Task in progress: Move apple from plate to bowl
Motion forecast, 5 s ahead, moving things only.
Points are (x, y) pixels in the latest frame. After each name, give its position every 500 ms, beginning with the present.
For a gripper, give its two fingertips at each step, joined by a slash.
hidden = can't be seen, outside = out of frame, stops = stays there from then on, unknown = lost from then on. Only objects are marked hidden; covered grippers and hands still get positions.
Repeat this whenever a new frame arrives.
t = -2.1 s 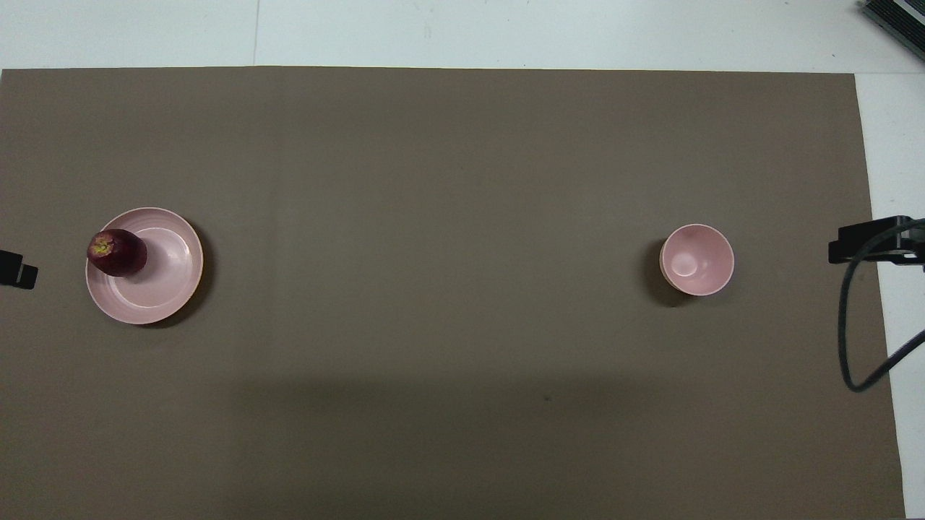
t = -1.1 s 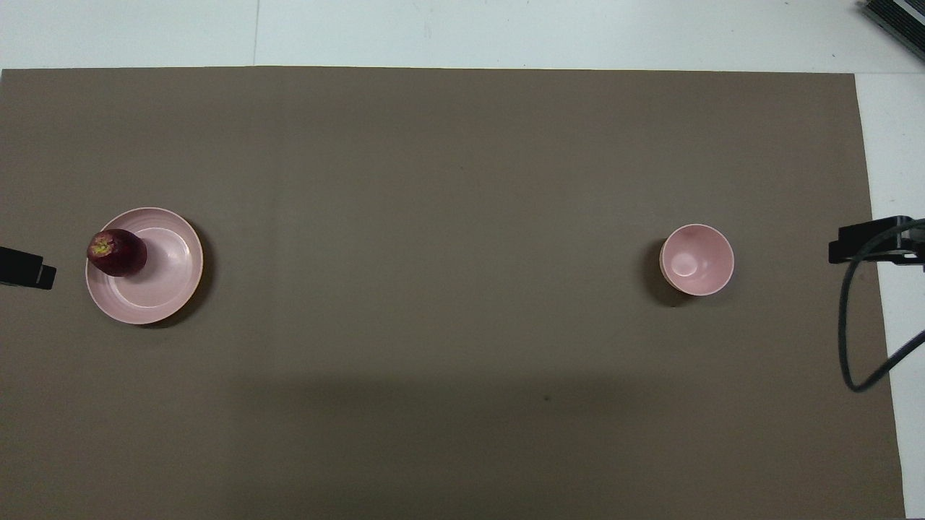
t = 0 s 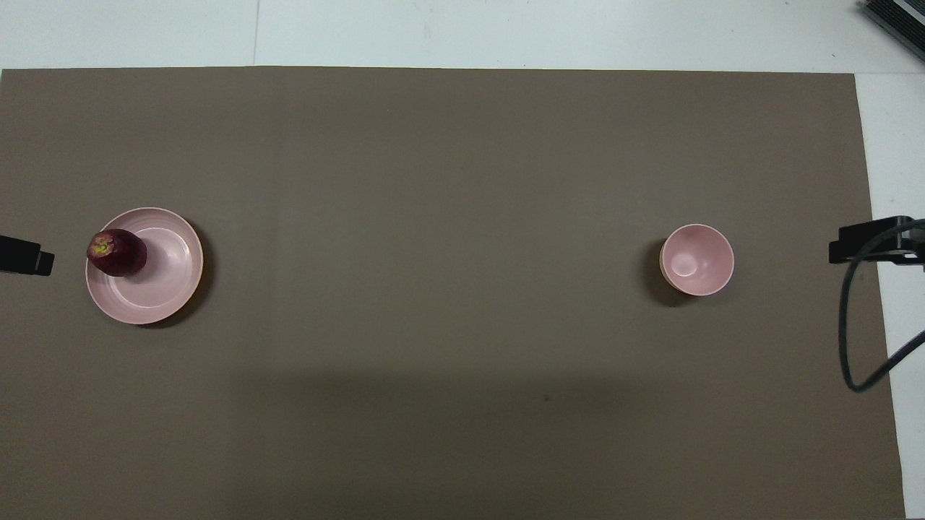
dark red apple: (117, 253) (117, 253) (117, 253) (117, 253) (117, 253) (117, 253) (117, 253) (118, 253) (119, 252) (134, 253) (216, 275)
robot's left gripper: (40, 265)/outside (40, 266)/outside (55, 266)/outside (99, 270)/(34, 258) (106, 268)/(47, 253) (121, 256)/(66, 244) (132, 261)/(79, 249) (132, 253)/(80, 242) (126, 251)/(91, 243) (130, 250)/(92, 243) (225, 267)/(187, 264)

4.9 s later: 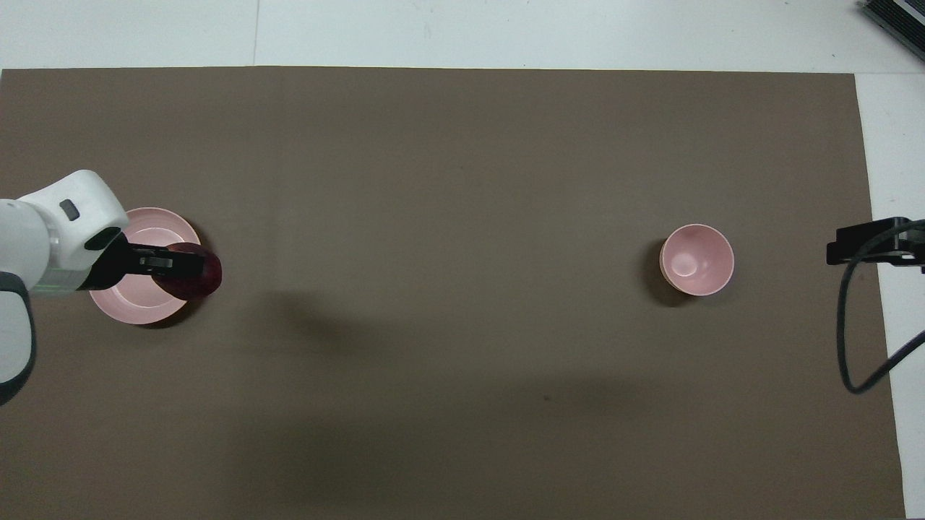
dark red apple: (188, 272) (315, 289) (399, 289) (456, 254) (468, 228) (468, 227) (467, 227) (463, 227) (470, 224) (552, 208) (634, 215)
robot's left gripper: (197, 265)/(158, 261) (332, 277)/(297, 280) (402, 275)/(373, 285) (451, 236)/(423, 252) (460, 209)/(433, 229) (460, 209)/(433, 228) (459, 210)/(432, 230) (456, 209)/(429, 229) (458, 208)/(428, 231) (442, 208)/(402, 239) (349, 271)/(292, 280)
robot's right gripper: (923, 263)/(834, 255) (848, 271)/(774, 251) (705, 256)/(646, 219) (608, 246)/(571, 188) (567, 240)/(546, 166) (519, 240)/(499, 166) (480, 259)/(456, 187) (468, 259)/(447, 198) (473, 258)/(453, 198) (559, 235)/(536, 179) (651, 224)/(610, 194)

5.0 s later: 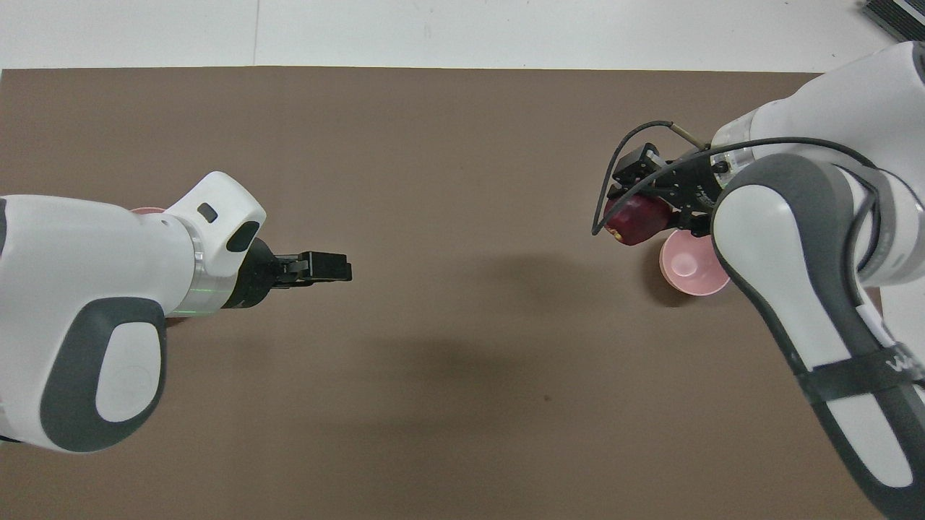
dark red apple: (639, 215) (693, 223) (697, 250) (696, 252) (692, 255) stops
robot's left gripper: (342, 272)/(285, 281) (267, 256)/(200, 258) (183, 245)/(104, 239) (75, 265)/outside (71, 275)/outside (60, 275)/outside (59, 279)/outside stops
robot's right gripper: (657, 223)/(615, 195) (708, 219)/(662, 211) (719, 243)/(677, 242) (716, 245)/(674, 244) (712, 248)/(670, 247) (711, 249)/(670, 248) (716, 249)/(667, 247) (718, 245)/(669, 243) (775, 215)/(712, 213) (871, 243)/(790, 239) (924, 253)/(834, 250)

